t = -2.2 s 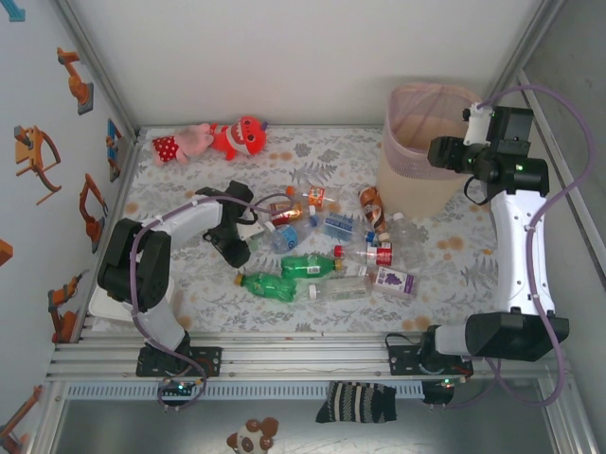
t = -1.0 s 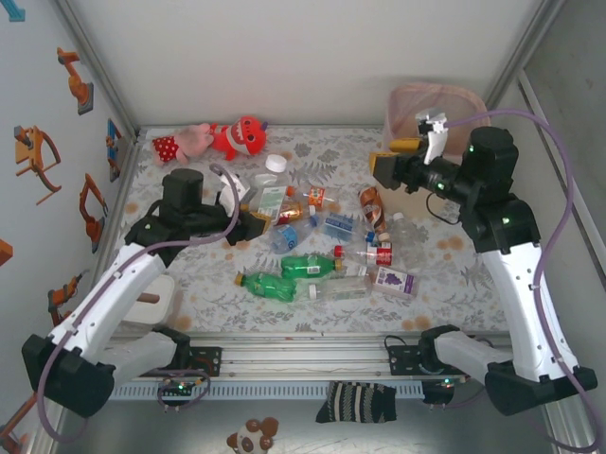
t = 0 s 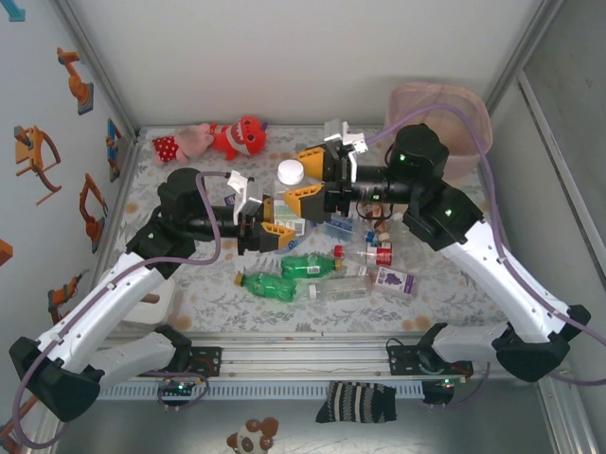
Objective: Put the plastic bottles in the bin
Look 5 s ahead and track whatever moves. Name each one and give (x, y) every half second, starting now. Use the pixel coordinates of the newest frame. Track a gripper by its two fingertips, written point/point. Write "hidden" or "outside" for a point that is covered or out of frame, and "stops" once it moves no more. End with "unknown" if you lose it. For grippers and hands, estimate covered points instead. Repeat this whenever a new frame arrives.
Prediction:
clear square bottle with white cap and pale green label: (290, 201) (307, 182) (324, 163) (352, 139) (428, 96) (419, 129) hidden hidden hidden hidden hidden
robot's left gripper: (293, 218)/(292, 234) (294, 219)/(293, 235) (292, 210)/(292, 238) (277, 202)/(285, 230) (259, 201)/(273, 227) (253, 201)/(269, 227) (254, 202)/(271, 226) (256, 202)/(273, 226) (255, 202)/(272, 225) (253, 204)/(271, 226) (235, 197)/(256, 211)
robot's right gripper: (285, 196)/(289, 169) (278, 194)/(280, 177) (281, 187)/(285, 170) (348, 112)/(363, 103) (420, 73)/(438, 74) (407, 121)/(422, 123) (396, 152)/(409, 154) (394, 164)/(406, 166) (393, 161)/(411, 165) (410, 123)/(431, 126) (422, 112)/(446, 115)

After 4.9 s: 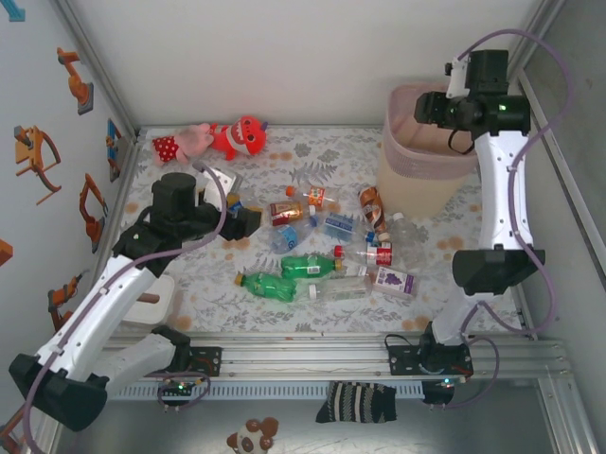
water bottle with blue label and white cap: (238, 218) (238, 218) (238, 218) (241, 220) (246, 224) (246, 227) (248, 214) (255, 196) (273, 196) (290, 196) (305, 195)
robot's left gripper: (240, 197)/(260, 212) (220, 208)/(239, 219) (222, 211)/(242, 221) (227, 221)/(246, 233) (227, 243)/(244, 253) (228, 251)/(238, 256) (227, 247)/(235, 251) (250, 213)/(257, 218) (289, 220)/(290, 230) (306, 231)/(305, 242) (308, 228)/(307, 240)
robot's right gripper: (420, 110)/(443, 113) (425, 129)/(450, 132) (422, 137)/(446, 139) (421, 139)/(445, 142) (421, 142)/(445, 144) (418, 143)/(442, 146) (415, 143)/(439, 146) (391, 140)/(410, 139) (328, 156)/(337, 135) (302, 190)/(303, 158) (300, 192)/(301, 169)

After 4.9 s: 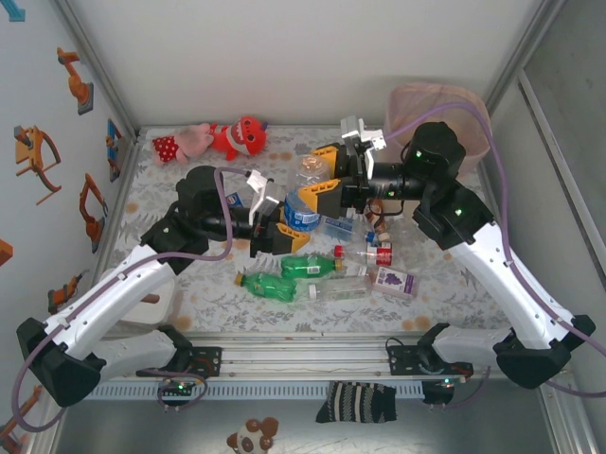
water bottle with blue label and white cap: (305, 196) (307, 191) (359, 134) hidden hidden hidden hidden hidden hidden hidden hidden
robot's left gripper: (308, 228)/(307, 240) (306, 214)/(306, 242) (286, 197)/(295, 228) (262, 188)/(281, 211) (260, 187)/(280, 209) (261, 188)/(281, 208) (261, 189)/(281, 208) (258, 188)/(279, 206) (252, 190)/(275, 205) (225, 191)/(247, 201) (222, 189)/(244, 197)
robot's right gripper: (300, 192)/(301, 169) (301, 186)/(304, 165) (350, 120)/(364, 108) (425, 79)/(446, 78) (427, 114)/(445, 116) (413, 147)/(430, 150) (407, 159)/(428, 162) (414, 142)/(439, 146) (429, 114)/(458, 117) (424, 151)/(453, 153) (417, 170)/(444, 173)

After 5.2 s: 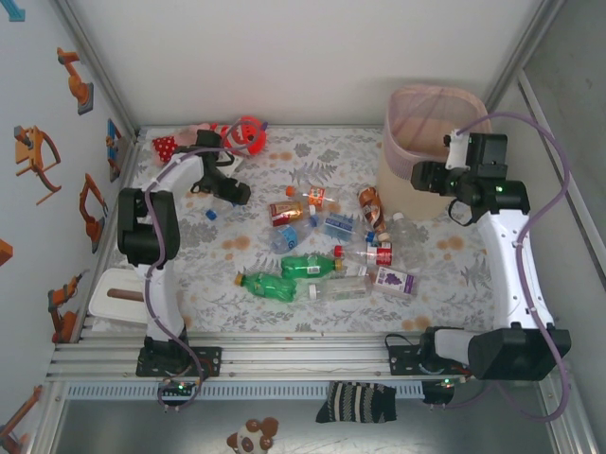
Pepsi bottle with blue cap: (230, 198) (233, 197) (235, 197) (237, 196) (241, 186) (267, 173) (289, 175) (299, 184) (323, 170) (371, 138) (425, 112)
robot's left gripper: (223, 192)/(244, 201) (223, 214)/(241, 219) (222, 221)/(236, 224) (224, 226)/(231, 227) (226, 218)/(233, 220) (260, 205)/(265, 208) (281, 212)/(282, 220) (289, 222)/(289, 230) (290, 222)/(291, 230) (283, 210)/(288, 230) (243, 197)/(256, 215)
robot's right gripper: (416, 173)/(443, 175) (417, 169)/(444, 171) (414, 169)/(440, 172) (414, 169)/(439, 172) (410, 169)/(435, 172) (374, 170)/(396, 166) (340, 178)/(355, 161) (303, 174)/(315, 152) (294, 168)/(302, 153) (317, 142)/(331, 131) (426, 80)/(449, 81)

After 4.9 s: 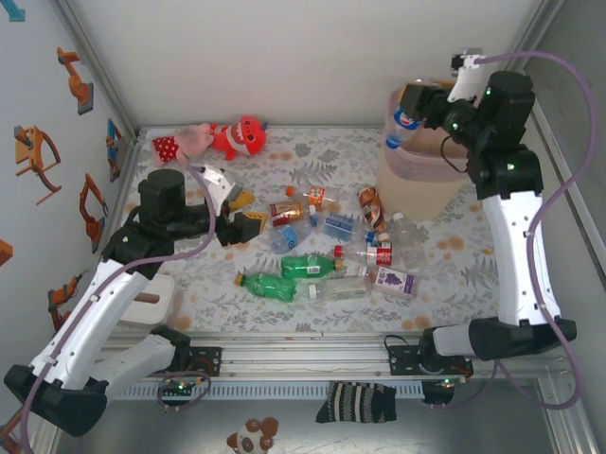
Pepsi bottle with blue cap: (407, 114) (448, 118) (450, 134) hidden hidden hidden hidden hidden hidden hidden hidden
green bottle with yellow cap: (267, 286) (267, 286) (267, 286) (267, 286) (267, 286) (267, 286) (267, 286) (267, 286) (267, 286) (269, 281) (276, 257)
robot's left gripper: (254, 199)/(266, 218) (232, 203)/(247, 220) (228, 211)/(243, 225) (227, 209)/(242, 224) (229, 210)/(244, 225) (234, 214)/(247, 230) (255, 243)/(263, 264) (264, 269)/(265, 297) (264, 276)/(263, 301) stops
robot's right gripper: (404, 87)/(425, 86) (448, 89)/(471, 92) (436, 138)/(457, 141) (426, 163)/(445, 165) (427, 155)/(453, 159) (442, 124)/(471, 129) (441, 143)/(471, 149) (438, 160)/(468, 166) (439, 163)/(469, 168) (438, 168)/(468, 173) (439, 168)/(468, 174)

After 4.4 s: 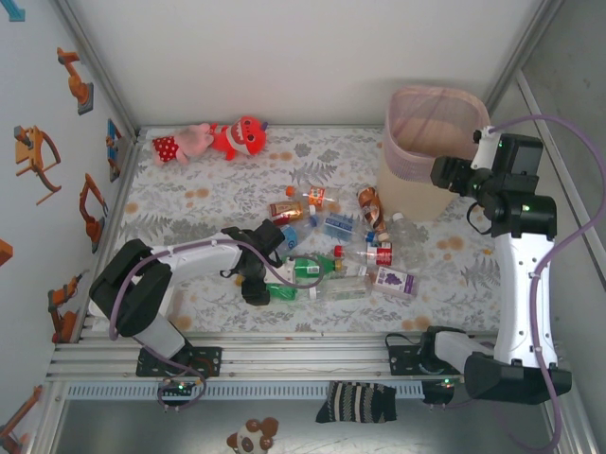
green bottle with yellow cap: (268, 286) (274, 262) (281, 238) (286, 195) (277, 185) (274, 184) (272, 182) (290, 169) (360, 124) (432, 91) (417, 131)
robot's left gripper: (265, 278)/(263, 299) (265, 278)/(264, 298) (277, 243)/(280, 264) (290, 192)/(293, 214) (284, 186)/(287, 207) (279, 185)/(284, 206) (275, 183)/(282, 204) (274, 180)/(282, 207) (262, 170)/(278, 196) (252, 164)/(271, 188) (251, 167)/(271, 190)
robot's right gripper: (438, 166)/(468, 171) (440, 168)/(470, 174) (426, 165)/(453, 169) (378, 172)/(399, 164) (308, 188)/(324, 166) (273, 193)/(287, 162) (260, 181)/(271, 162) (264, 178)/(276, 160) (352, 107)/(374, 102) (428, 66)/(451, 70) (404, 120)/(423, 126)

